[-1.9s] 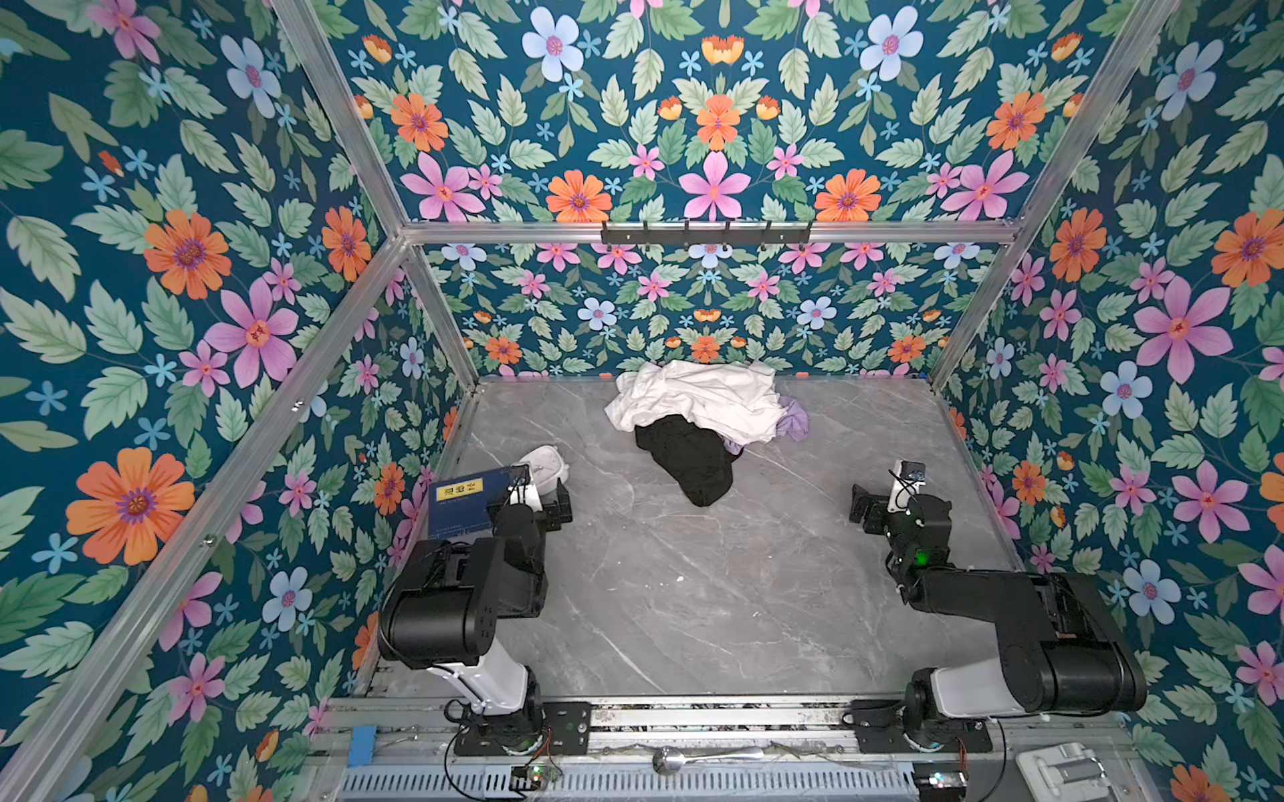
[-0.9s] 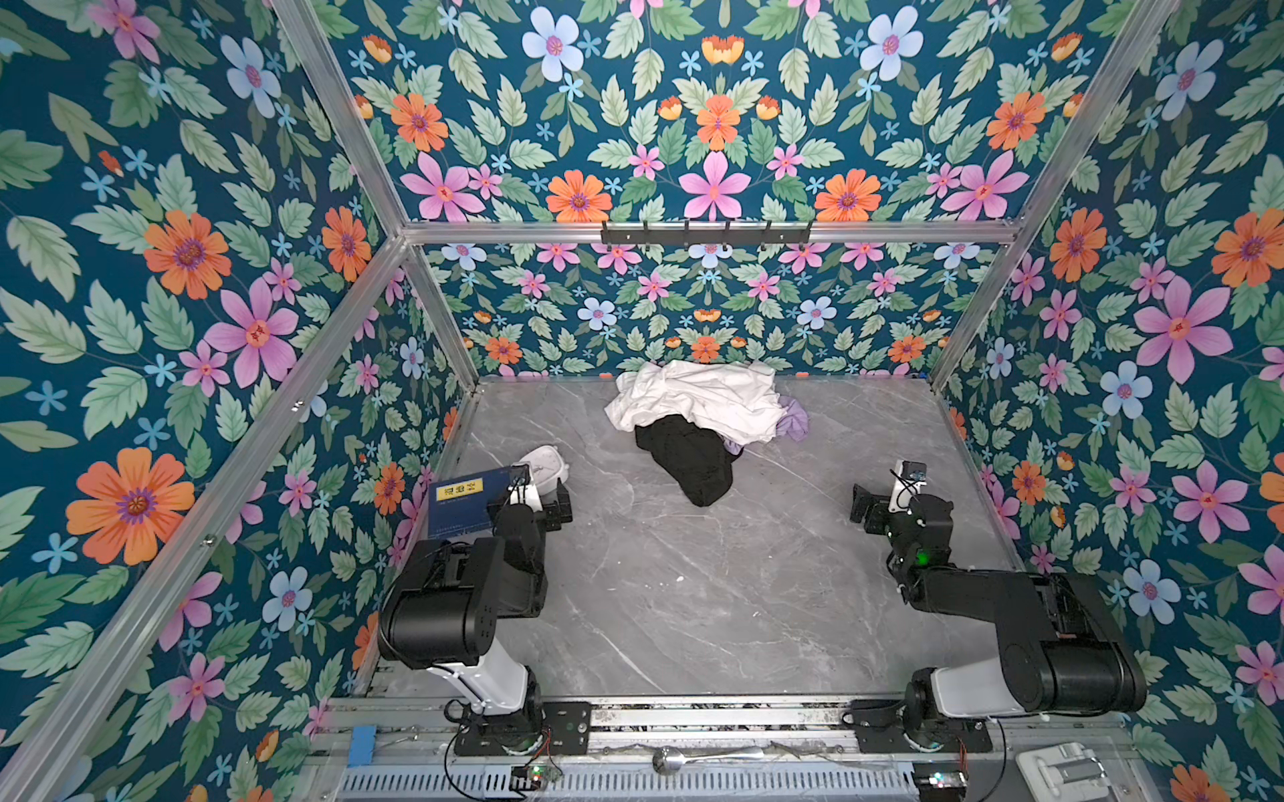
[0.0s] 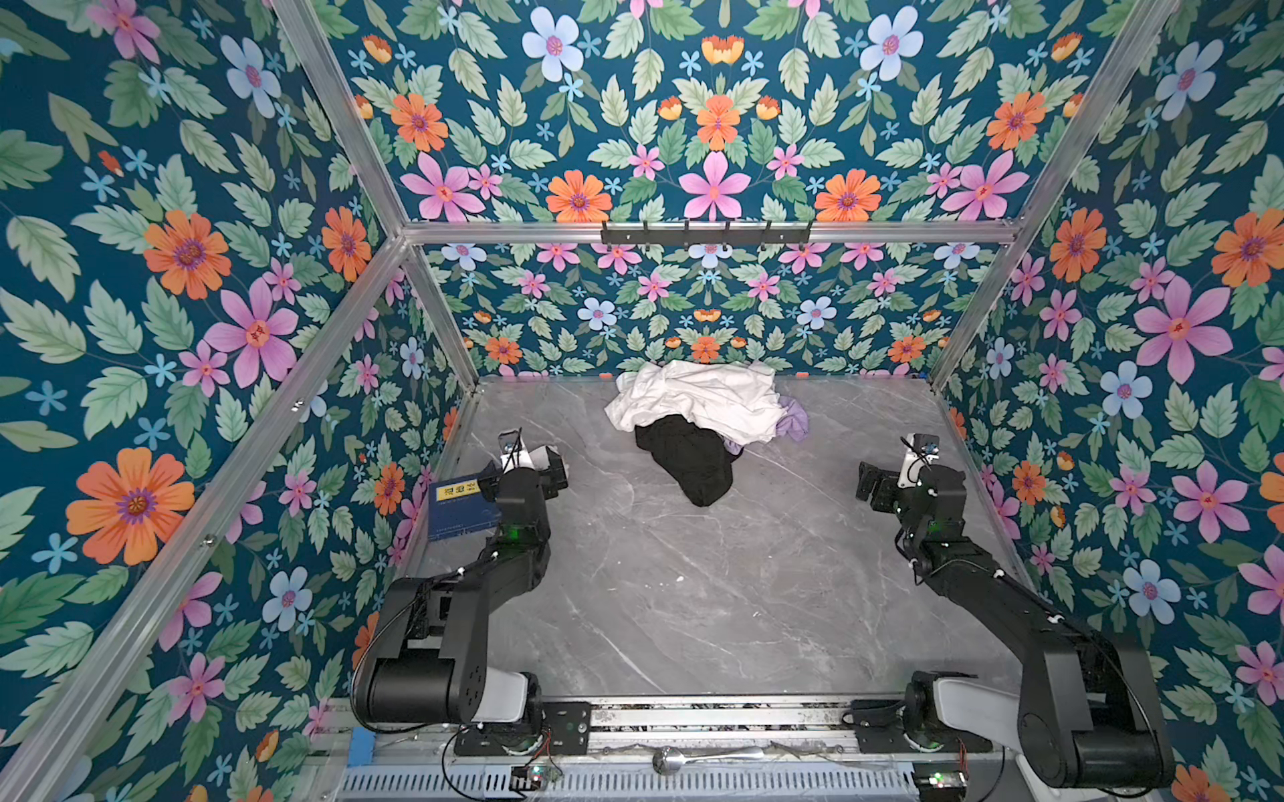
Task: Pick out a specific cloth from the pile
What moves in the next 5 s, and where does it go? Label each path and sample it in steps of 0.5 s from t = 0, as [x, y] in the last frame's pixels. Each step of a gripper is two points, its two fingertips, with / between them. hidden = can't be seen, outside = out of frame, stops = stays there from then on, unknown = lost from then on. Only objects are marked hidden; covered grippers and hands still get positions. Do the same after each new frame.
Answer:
robot's left gripper: [492, 463]/[543, 450] [520, 450]/[567, 434] [595, 453]/[637, 446] [623, 451]/[662, 445] [647, 446]/[678, 442] [646, 445]/[674, 441] [652, 444]/[677, 439] [648, 446]/[673, 442] [646, 442]/[671, 437] [652, 427]/[675, 422] [656, 427]/[672, 423]
robot's right gripper: [862, 465]/[910, 473] [860, 462]/[904, 479] [778, 467]/[815, 484] [752, 462]/[783, 482] [734, 449]/[756, 465] [726, 446]/[741, 457] [718, 445]/[731, 454] [714, 451]/[724, 457] [718, 451]/[720, 451] stops

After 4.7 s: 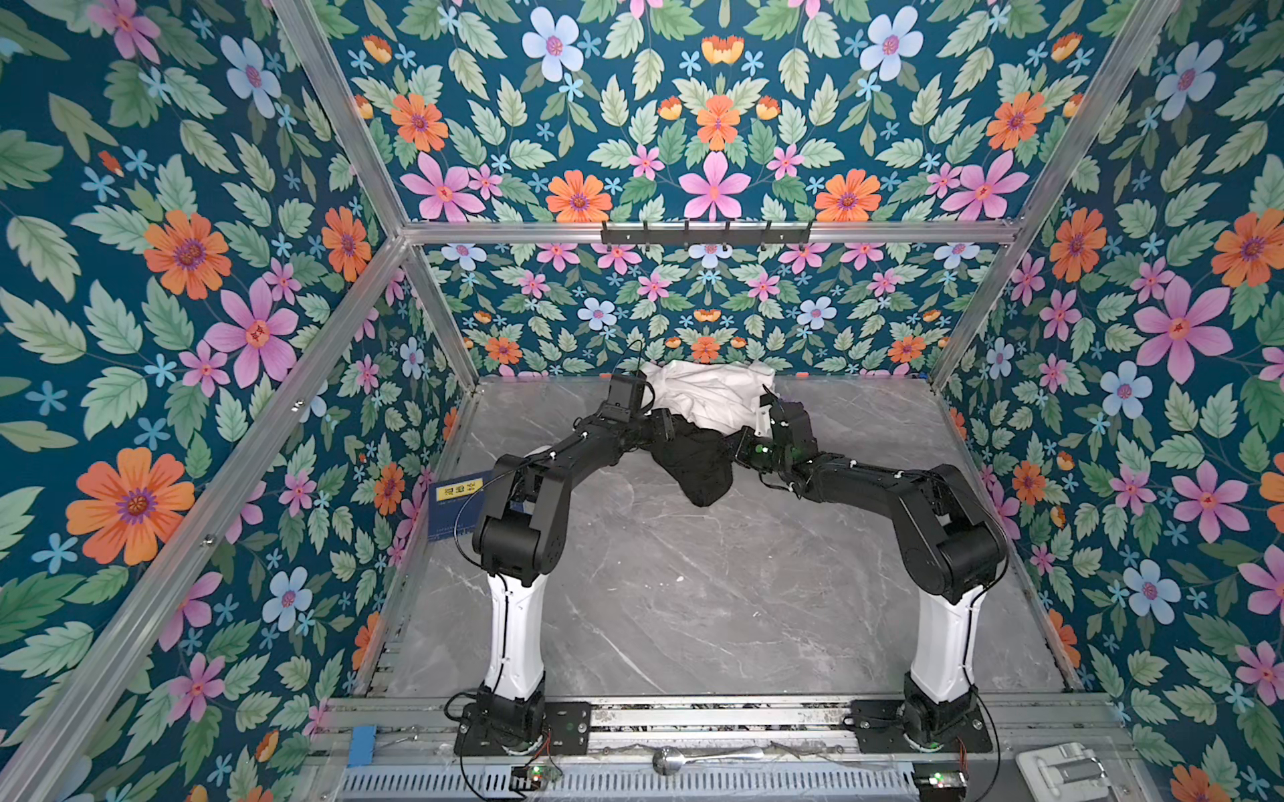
robot's left gripper: [655, 428]/[676, 423] [657, 427]/[669, 424] [661, 427]/[662, 427] [660, 418]/[660, 418] [659, 408]/[660, 408] [660, 401]/[661, 400] [659, 394]/[660, 394] [659, 391]/[659, 391] [658, 388]/[659, 387] [657, 384]/[658, 384] [658, 377]/[658, 377]
robot's right gripper: [719, 441]/[720, 442] [719, 443]/[720, 444] [719, 442]/[720, 442] [720, 439]/[721, 439] [721, 432]/[722, 432] [722, 426]/[723, 426] [723, 421]/[724, 422] [724, 416]/[725, 416] [726, 413]/[726, 414] [728, 410]/[728, 410] [730, 403]/[731, 403]

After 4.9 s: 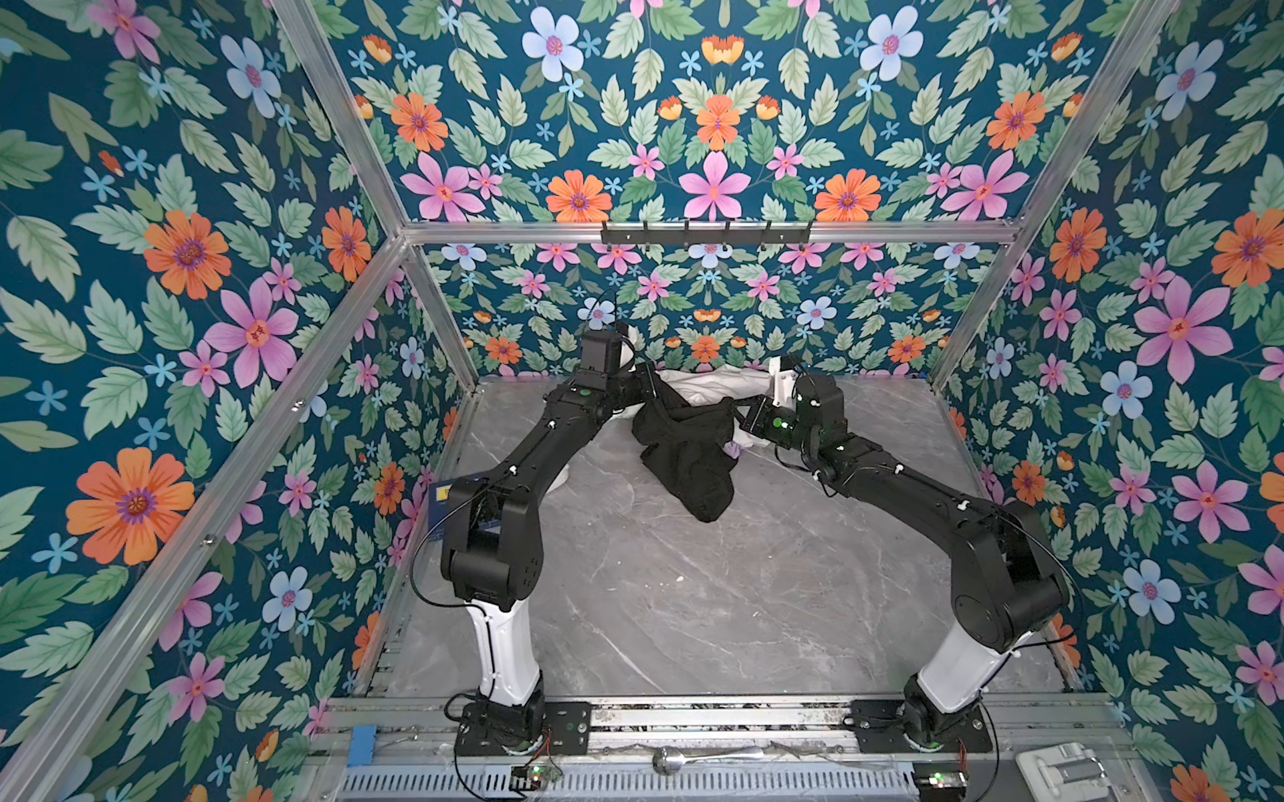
robot's left gripper: [658, 378]/[659, 377] [657, 369]/[658, 369] [656, 363]/[657, 363] [655, 354]/[656, 354] [657, 345]/[657, 345] [659, 339]/[660, 338] [672, 340]/[673, 340] stops
robot's right gripper: [730, 404]/[731, 404] [733, 397]/[734, 398] [738, 391]/[738, 392] [737, 391]/[738, 391] [737, 389]/[738, 389] [738, 393]/[739, 393] [737, 416]/[738, 416] [735, 429]/[735, 429] [729, 427]/[743, 431] [738, 439]/[755, 442] [747, 467]/[763, 465]

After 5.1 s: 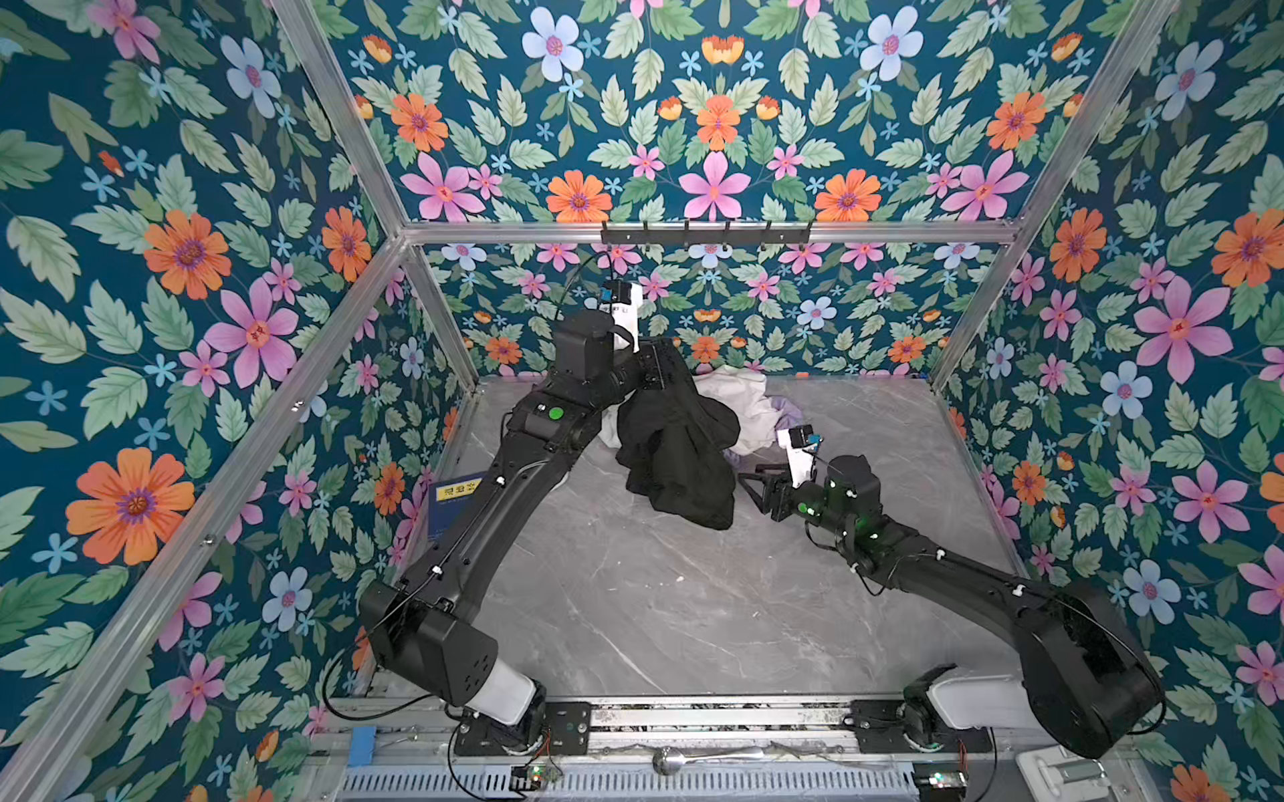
black cloth: [676, 439] [678, 440] [678, 443] [678, 441] [678, 441] [679, 437] [681, 430] [686, 421] [695, 416] [705, 418] [712, 425]
robot's left gripper: [672, 342]/[673, 342] [673, 340]/[674, 340] [676, 341]/[677, 341] [677, 341]/[678, 341] [678, 338]/[679, 338] [676, 334]/[677, 334] [670, 329]/[671, 329] [662, 323]/[663, 323] stops
robot's right gripper: [738, 477]/[755, 469] [709, 513]/[738, 478] [693, 500]/[724, 466] [683, 488]/[713, 456] [687, 475]/[702, 459] [695, 461]/[696, 460] [702, 445]/[703, 444] [706, 424]/[708, 423] [721, 401]/[722, 400] [739, 386]/[740, 385] [744, 379]/[745, 378]

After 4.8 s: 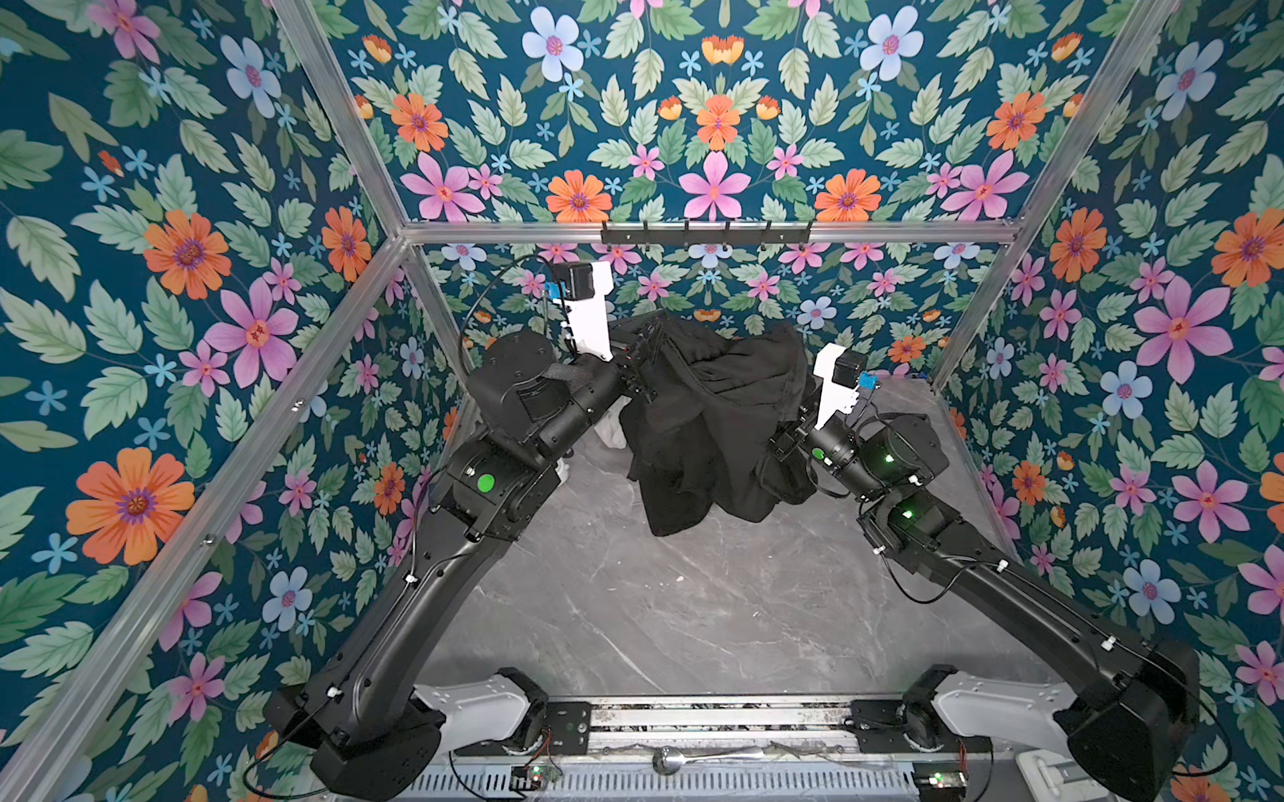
black cloth: [712, 421] [712, 431] [716, 455] [730, 497] [733, 518] [718, 562] stops
robot's left gripper: [668, 315]/[669, 315] [670, 318]/[671, 318] [676, 339]/[677, 339] [680, 417]/[681, 417] [668, 482]/[669, 483] [654, 553]/[655, 553] [623, 541]/[671, 545] [567, 516]/[617, 508] [517, 507]/[559, 504] [505, 494]/[554, 488] [505, 486]/[554, 480]
robot's right gripper: [749, 375]/[751, 373] [748, 379]/[749, 377] [755, 402]/[756, 400] [757, 446]/[758, 445] [746, 470]/[747, 469] [734, 530]/[735, 529] [737, 536]/[771, 518] [798, 509]/[847, 497] [841, 506]/[892, 504] [858, 489]/[908, 495] [858, 489]/[906, 495]

